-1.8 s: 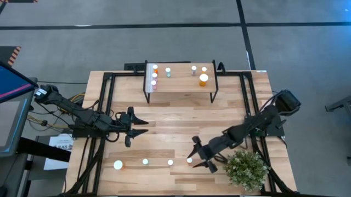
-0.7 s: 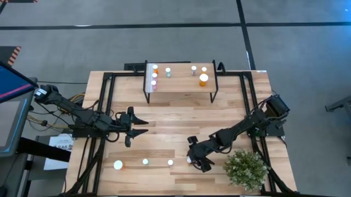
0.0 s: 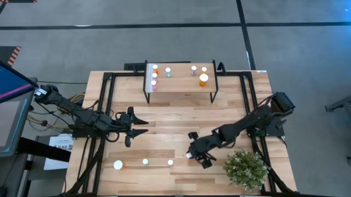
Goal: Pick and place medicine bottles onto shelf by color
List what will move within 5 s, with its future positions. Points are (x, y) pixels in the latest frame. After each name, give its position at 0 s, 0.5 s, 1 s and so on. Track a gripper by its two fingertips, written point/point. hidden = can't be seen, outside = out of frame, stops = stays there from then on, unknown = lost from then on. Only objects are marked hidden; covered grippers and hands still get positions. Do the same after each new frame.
small orange medicine bottle: (189, 156) (186, 115) (184, 74) (182, 71) stops
robot's right gripper: (189, 158)/(187, 153) (187, 117)/(187, 111) (185, 77)/(186, 72) (181, 74)/(182, 69) (183, 69)/(185, 65) (183, 72)/(185, 67) (184, 74)/(187, 67) (182, 70)/(185, 63) (188, 99)/(188, 89) (194, 139)/(190, 128) (186, 147)/(182, 137)

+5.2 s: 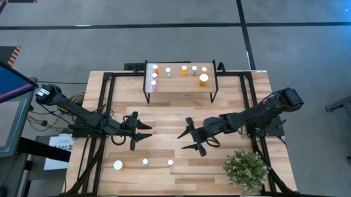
small pink medicine bottle: (171, 164) (171, 164) (171, 164) (171, 164) (171, 163) (173, 153) (180, 116) (185, 86) (187, 80) stops
robot's right gripper: (182, 149)/(178, 139) (177, 163)/(173, 153) (173, 168)/(168, 159) (172, 167)/(168, 158) (171, 165)/(168, 159) (173, 160)/(171, 155) (179, 119)/(179, 114) (187, 82)/(188, 78) stops

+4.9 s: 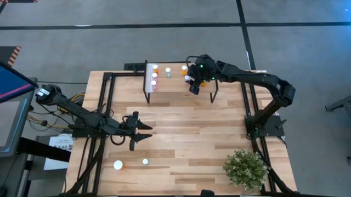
small green medicine bottle: (146, 163) (146, 163) (146, 163) (146, 163) (146, 163) (146, 163) (146, 163) (146, 163) (142, 170) (134, 189) (134, 189)
robot's left gripper: (153, 129)/(153, 135) (153, 129)/(153, 135) (153, 129)/(153, 135) (153, 133)/(152, 139) (152, 138)/(151, 145) (154, 153)/(152, 160) (150, 156)/(150, 162) (147, 159)/(148, 165) (145, 158)/(145, 164) (144, 160)/(145, 166) (128, 162)/(131, 167)
robot's right gripper: (185, 82)/(187, 76) (187, 81)/(189, 74) (191, 91)/(192, 82) (192, 124)/(190, 114) (190, 130)/(187, 121) (190, 130)/(187, 121) (190, 131)/(187, 122) (190, 131)/(187, 122) (190, 131)/(187, 122) (190, 131)/(187, 122) (186, 133)/(184, 124)

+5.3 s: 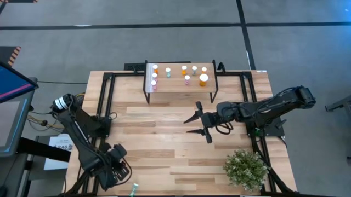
large orange medicine bottle: (120, 166) (120, 166) (120, 166) (121, 165) (126, 158) (140, 130) (154, 103) (166, 81) stops
robot's left gripper: (121, 159)/(125, 164) (114, 161)/(121, 169) (113, 161)/(121, 169) (117, 162)/(121, 168) (122, 154)/(127, 161) (139, 119)/(142, 125) (154, 91)/(156, 98) (163, 77)/(165, 84) stops
robot's right gripper: (186, 132)/(184, 123) (186, 132)/(184, 123) (186, 132)/(184, 123) (186, 132)/(184, 123) (186, 131)/(184, 122) (185, 127)/(183, 118) (185, 124)/(184, 115) stops

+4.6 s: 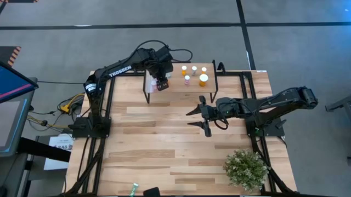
robot's left gripper: (163, 76)/(165, 83) (164, 74)/(166, 82) (167, 71)/(169, 79) (165, 83)/(166, 90) (152, 121)/(151, 128) (145, 141)/(145, 148) (142, 147)/(142, 154) (142, 160)/(141, 165) (138, 177)/(139, 181) (129, 189)/(132, 192) (132, 189)/(135, 192)
robot's right gripper: (187, 124)/(186, 115) (187, 124)/(186, 115) (187, 124)/(186, 115) (188, 125)/(187, 116) (188, 125)/(187, 116) (187, 135)/(185, 126) (183, 137)/(180, 128) stops

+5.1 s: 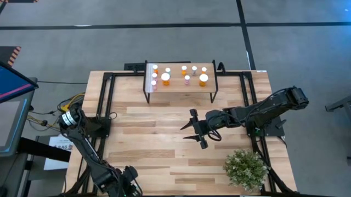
small green medicine bottle: (134, 189) (134, 189) (134, 189) (134, 189) (135, 189) (136, 188) (152, 174) (169, 156) (174, 136) (175, 131) (175, 129)
robot's left gripper: (132, 188)/(135, 191) (134, 189)/(137, 192) (132, 187)/(138, 194) (129, 188)/(135, 194) (129, 189)/(135, 195) (131, 187)/(134, 189) (150, 174)/(152, 177) (169, 154)/(170, 158) (176, 133)/(176, 137) (178, 130)/(177, 134) (178, 128)/(178, 132)
robot's right gripper: (183, 138)/(181, 130) (183, 138)/(181, 129) (183, 138)/(181, 129) (183, 138)/(181, 129) (183, 138)/(181, 129) (183, 138)/(181, 129) (188, 135)/(186, 126) (194, 129)/(192, 119) (188, 125)/(186, 115) (183, 127)/(181, 117) (181, 130)/(179, 120)

